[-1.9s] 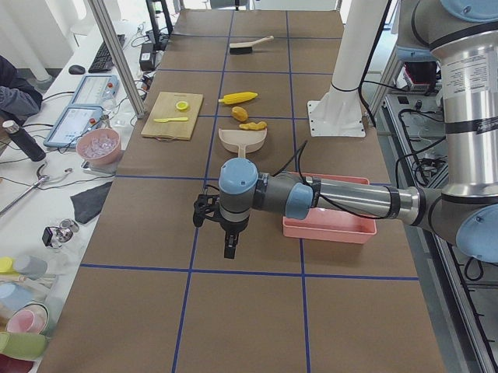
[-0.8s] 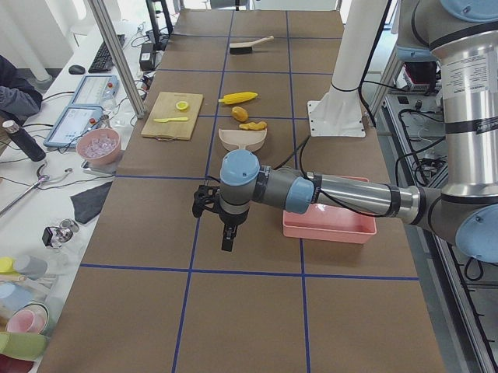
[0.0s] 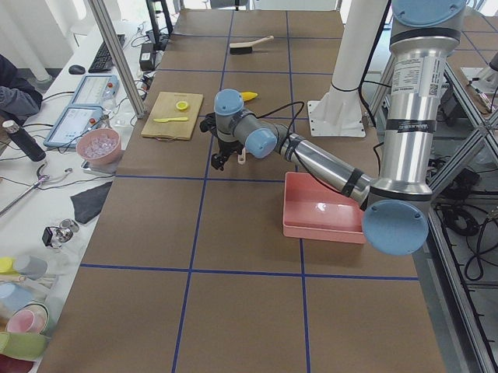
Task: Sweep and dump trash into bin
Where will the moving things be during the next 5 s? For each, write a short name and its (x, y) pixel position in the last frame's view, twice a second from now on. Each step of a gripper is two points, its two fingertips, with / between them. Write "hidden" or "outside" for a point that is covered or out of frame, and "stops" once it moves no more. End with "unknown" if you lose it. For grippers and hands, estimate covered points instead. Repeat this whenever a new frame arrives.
robot's left gripper: (221, 170)/(238, 155) (230, 155)/(250, 147) (221, 158)/(243, 158) (225, 153)/(245, 154) (225, 149)/(246, 150) (227, 152)/(247, 152) (229, 154)/(248, 154) stops
robot's right gripper: (235, 10)/(236, 3) (234, 9)/(235, 2) (232, 10)/(234, 4) (235, 26)/(236, 21) (250, 43)/(249, 37) (258, 45)/(257, 39) (265, 44)/(263, 37) (265, 45)/(263, 38) (261, 48)/(260, 43) stops

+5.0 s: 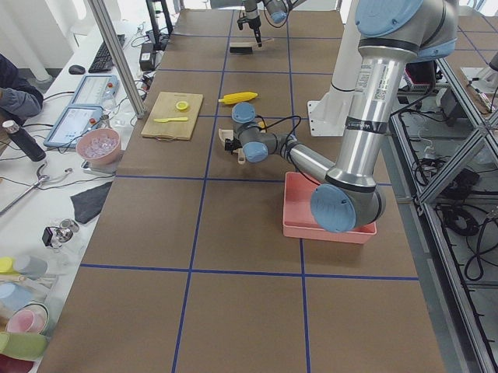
beige hand brush with black bristles: (247, 46) (238, 44) (231, 44) (233, 55) (234, 66) (237, 76) (242, 83) (243, 89) (242, 93) (243, 97) (245, 103)
yellow corn cob: (238, 98) (238, 98) (238, 98) (238, 98) (238, 98) (238, 98) (238, 98) (238, 100) (239, 103) (240, 107) (240, 112)
robot's right gripper: (259, 46)/(258, 44) (256, 42)/(256, 40) (243, 43)/(243, 41) (239, 55)/(238, 53) (246, 69)/(246, 66) (253, 75)/(253, 73) (259, 82)/(259, 79) (257, 89)/(257, 86) (256, 93)/(256, 91) (257, 98)/(257, 95) (260, 103)/(260, 100)

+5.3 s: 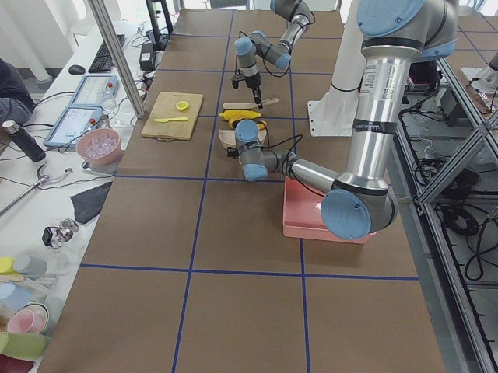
beige hand brush with black bristles: (246, 106) (249, 112) (251, 117) (251, 117) (250, 118) (250, 119) (251, 118) (251, 118) (249, 120) stops
yellow corn cob: (240, 115) (238, 121) (237, 126) (237, 127) (236, 129) (236, 130) (236, 130) (236, 130) (235, 132) stops
yellow-brown potato: (237, 124) (237, 129) (237, 134) (236, 135) (236, 137) (236, 138) stops
knobbly ginger root: (252, 127) (252, 129) (252, 131) (253, 133) (253, 135) stops
robot's right gripper: (260, 107)/(260, 105) (262, 113)/(262, 110) (266, 117)/(266, 115) (266, 120)/(266, 118) (265, 121)/(265, 119) (264, 121)/(265, 120) (266, 119)/(267, 118) (265, 120)/(265, 118) (262, 124)/(262, 122) stops

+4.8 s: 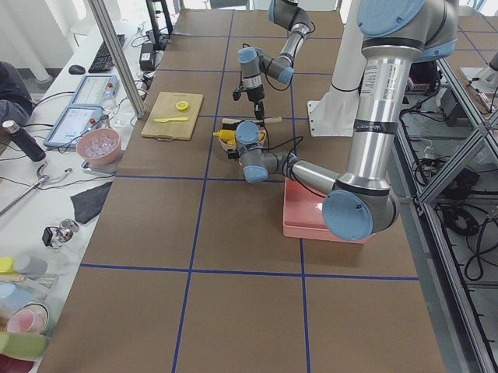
beige hand brush with black bristles: (247, 123) (247, 114) (248, 105) (246, 92) (244, 78) (242, 64) (242, 59) stops
beige dustpan: (242, 141) (242, 141) (242, 141) (241, 141) (241, 140) (240, 138) (240, 139) (240, 140) (242, 143) (256, 166) (272, 184)
yellow corn cob: (234, 134) (234, 134) (234, 134) (234, 133) (233, 132) (232, 131) (232, 131) (232, 131) (233, 133) (246, 158) (261, 179)
yellow-brown potato: (236, 141) (236, 141) (236, 141) (236, 141) (235, 140) (235, 138) (236, 140) (238, 141) (241, 145) (257, 170) (274, 190)
knobbly ginger root: (254, 138) (254, 138) (254, 138) hidden hidden hidden hidden hidden (258, 138) (272, 157) (289, 173)
robot's left gripper: (236, 158)/(252, 157) (236, 158)/(252, 156) (236, 158)/(251, 157) (238, 157)/(249, 157) (240, 157)/(248, 156) (240, 153)/(247, 153) (239, 145)/(246, 145) (243, 145)/(251, 144) (249, 163)/(257, 162) (265, 188)/(273, 185) (296, 212)/(304, 208)
robot's right gripper: (261, 125)/(262, 123) (259, 117)/(260, 115) (263, 106)/(263, 105) (263, 89)/(263, 87) (259, 79)/(259, 76) (255, 64)/(255, 62) (255, 53)/(255, 50) (258, 51)/(257, 48) (257, 54)/(256, 51) stops

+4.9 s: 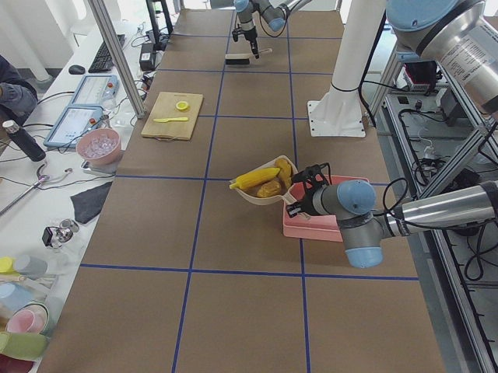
beige dustpan: (267, 183) (292, 188) (316, 193) (334, 196) (344, 199) (354, 203) (363, 207) (367, 204) (371, 202) (372, 199) (373, 197)
yellow corn cob: (256, 178) (280, 184) (303, 190) (319, 194) (319, 196) (316, 197) stops
yellow-brown potato: (269, 189) (293, 195) (317, 202) (330, 207) (336, 211) (340, 214) (345, 218) (348, 215) (350, 213) (348, 211) (346, 208)
knobbly ginger root: (284, 173) (308, 175) (333, 178) (349, 181) (336, 190) (315, 202) (293, 214) stops
robot's left gripper: (288, 208)/(296, 204) (321, 218)/(329, 212) (341, 220)/(349, 215) (360, 222)/(368, 216) (375, 227)/(383, 220) (386, 229)/(393, 221) (395, 230)/(401, 222) (402, 223)/(408, 215) (402, 222)/(408, 213) (405, 221)/(410, 212) (402, 210)/(407, 201)
robot's right gripper: (256, 57)/(256, 55) (256, 58)/(256, 55) (256, 59)/(256, 56) (255, 59)/(255, 57) (254, 60)/(254, 52) (251, 55)/(251, 47) (239, 37)/(240, 30) (235, 25)/(236, 18) (232, 20)/(234, 13) stops

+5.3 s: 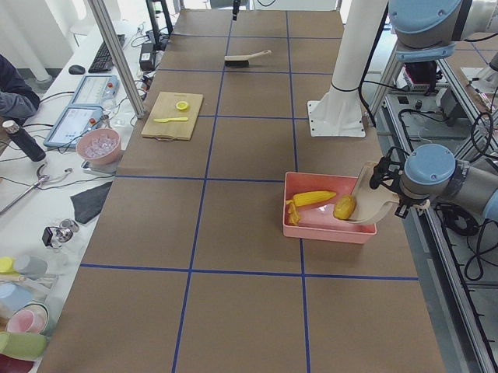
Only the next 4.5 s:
beige dustpan: (373, 196) (367, 191) (360, 186) (348, 180) (320, 168) (296, 154) (277, 140) (263, 129) (253, 127) (247, 126)
yellow-brown potato: (345, 207) (335, 212) (325, 218) (317, 221) stops
robot's left gripper: (402, 207)/(406, 198) (402, 206)/(406, 197) (395, 201)/(401, 193) (372, 196)/(380, 190) (338, 188)/(347, 184) (306, 172)/(315, 171) (286, 156)/(294, 156) (269, 144)/(276, 145) (258, 141)/(265, 141) (246, 137)/(253, 138)
robot's right gripper: (233, 19)/(235, 12) (233, 19)/(235, 12) (233, 19)/(235, 12) (233, 20)/(235, 12) (233, 20)/(235, 13) (232, 12)/(234, 4) (232, 8)/(234, 1) stops

